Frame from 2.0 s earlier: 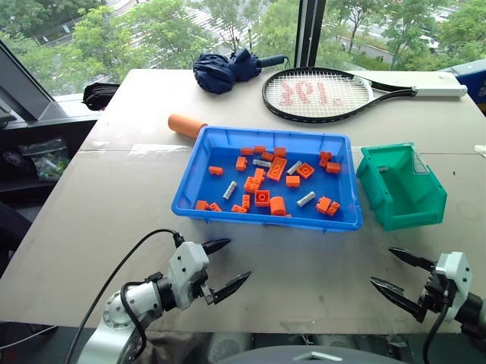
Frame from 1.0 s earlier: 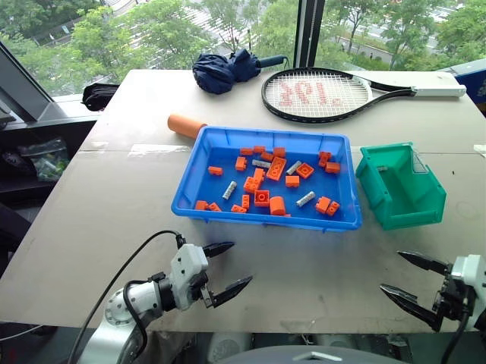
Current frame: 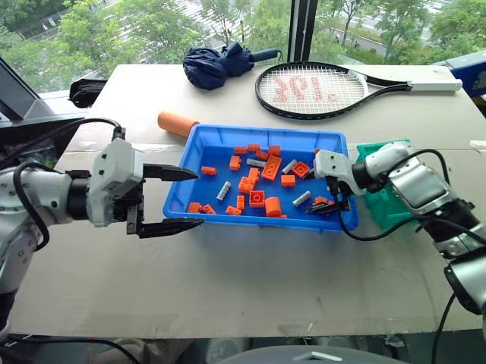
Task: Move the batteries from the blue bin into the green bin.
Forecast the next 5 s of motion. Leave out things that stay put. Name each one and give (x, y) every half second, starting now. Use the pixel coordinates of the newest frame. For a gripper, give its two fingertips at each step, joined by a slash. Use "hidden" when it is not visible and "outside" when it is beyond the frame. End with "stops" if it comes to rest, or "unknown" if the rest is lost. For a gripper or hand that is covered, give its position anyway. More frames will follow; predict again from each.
gray battery: (301, 199) (300, 199) (345, 167) (400, 165) (391, 187) hidden hidden hidden hidden (393, 190) (393, 190)
gray battery: (289, 167) (289, 167) (289, 167) (288, 166) (286, 166) (286, 166) (281, 165) (284, 166) (283, 162) (330, 150) (402, 161)
left gripper: (199, 177)/(205, 221) (203, 173)/(208, 218) (238, 164)/(241, 210) (256, 154)/(257, 201) (232, 157)/(236, 201) (183, 160)/(198, 199) (178, 158)/(194, 198) (178, 162)/(193, 201) (178, 157)/(194, 197) (219, 137)/(230, 180) (268, 125)/(273, 171)
right gripper: (304, 177)/(305, 212) (299, 190)/(299, 203) (345, 162)/(343, 173) (400, 162)/(396, 172) (385, 134)/(367, 168) (294, 141)/(287, 172) (289, 152)/(281, 173) (283, 160)/(279, 171) (283, 158)/(279, 166) (326, 146)/(323, 155) (398, 157)/(393, 165)

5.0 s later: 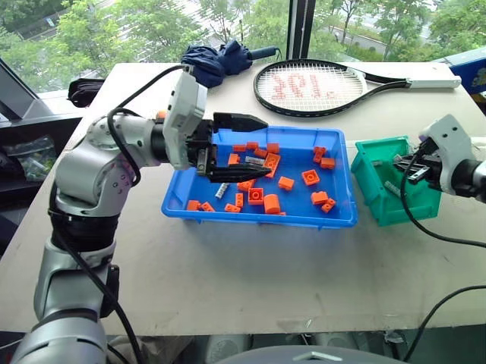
gray battery: (393, 190) (394, 193) hidden (396, 202) (397, 203) (396, 204) (399, 205) (402, 206) (400, 205) (399, 205) hidden
gray battery: (402, 161) (391, 180) (396, 182) (393, 181) (394, 182) (393, 183) (395, 184) (398, 185) (396, 184) (396, 184) hidden
gray battery: (222, 189) (222, 189) (227, 187) (227, 187) (227, 188) (229, 189) (232, 190) (247, 152) (289, 159) (303, 162) (295, 162)
gray battery: (254, 160) (254, 160) (260, 160) (259, 160) (259, 161) (259, 165) (261, 163) (264, 162) hidden hidden (256, 162)
left gripper: (268, 125)/(273, 171) (252, 132)/(258, 174) (217, 152)/(238, 180) (217, 169)/(242, 188) (223, 176)/(246, 193) (230, 179)/(252, 193) (234, 184)/(244, 190) (254, 143)/(261, 147) (296, 154)/(302, 160) (298, 152)/(306, 164) (260, 137)/(271, 163)
right gripper: (398, 157)/(393, 165) (409, 148)/(378, 170) (369, 155)/(350, 187) (365, 172)/(350, 208) (364, 175)/(348, 214) (371, 176)/(352, 215) (375, 168)/(354, 208) (392, 176)/(368, 212) (407, 181)/(377, 214) (402, 174)/(370, 204) (367, 155)/(341, 186)

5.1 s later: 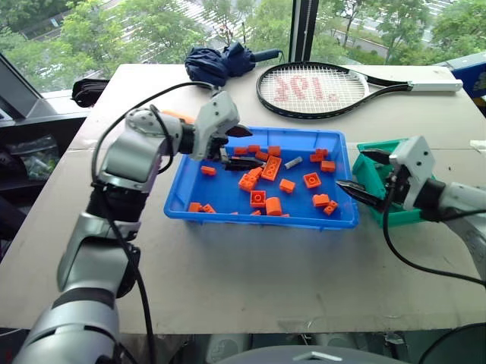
gray battery: (293, 162) (292, 161) (291, 162) (285, 165) (358, 154) (412, 150) (400, 172) (400, 185) stops
left gripper: (253, 134)/(264, 163) (209, 152)/(223, 184) (201, 149)/(219, 181) (210, 148)/(226, 182) (242, 138)/(255, 175) (267, 132)/(277, 171) (249, 140)/(262, 172) (234, 143)/(251, 166) (245, 145)/(255, 167) (246, 150)/(251, 166) (246, 155)/(248, 166)
right gripper: (360, 152)/(336, 182) (307, 145)/(295, 172) (294, 154)/(286, 175) (294, 160)/(290, 168) (366, 154)/(360, 161) (425, 148)/(415, 157) (415, 153)/(393, 170) (385, 166)/(359, 192) (381, 174)/(353, 200) stops

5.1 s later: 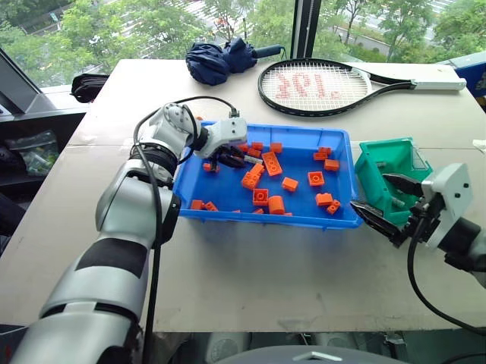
gray battery: (254, 160) (254, 160) (254, 163) (254, 166) (262, 152) (286, 156) (306, 176) (306, 187) (304, 193) stops
left gripper: (246, 155)/(247, 166) (251, 156)/(252, 165) (253, 159)/(254, 168) (250, 162)/(252, 171) (257, 149)/(259, 157) (280, 153)/(282, 162) (301, 168)/(301, 180) (303, 159)/(298, 182) (274, 151)/(267, 187) (221, 176)/(217, 216) (215, 177)/(220, 218)
right gripper: (382, 175)/(350, 202) (382, 178)/(350, 204) (383, 180)/(350, 206) (382, 181)/(350, 208) (383, 175)/(351, 203) (385, 171)/(354, 199) (388, 172)/(357, 201) (378, 172)/(348, 202) (346, 170)/(323, 201) (314, 173)/(303, 204) (301, 186)/(298, 199)

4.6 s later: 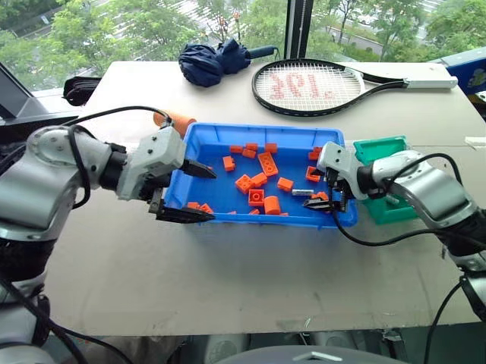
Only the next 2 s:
gray battery: (303, 193) (301, 193) (359, 153) (387, 164) (391, 183)
left gripper: (217, 177)/(216, 218) (215, 177)/(221, 218) (252, 153)/(258, 196) (279, 138)/(285, 183) (264, 158)/(276, 197)
right gripper: (311, 173)/(302, 205) (299, 189)/(297, 197) (359, 149)/(354, 158) (402, 140)/(385, 155) (414, 173)/(391, 197)

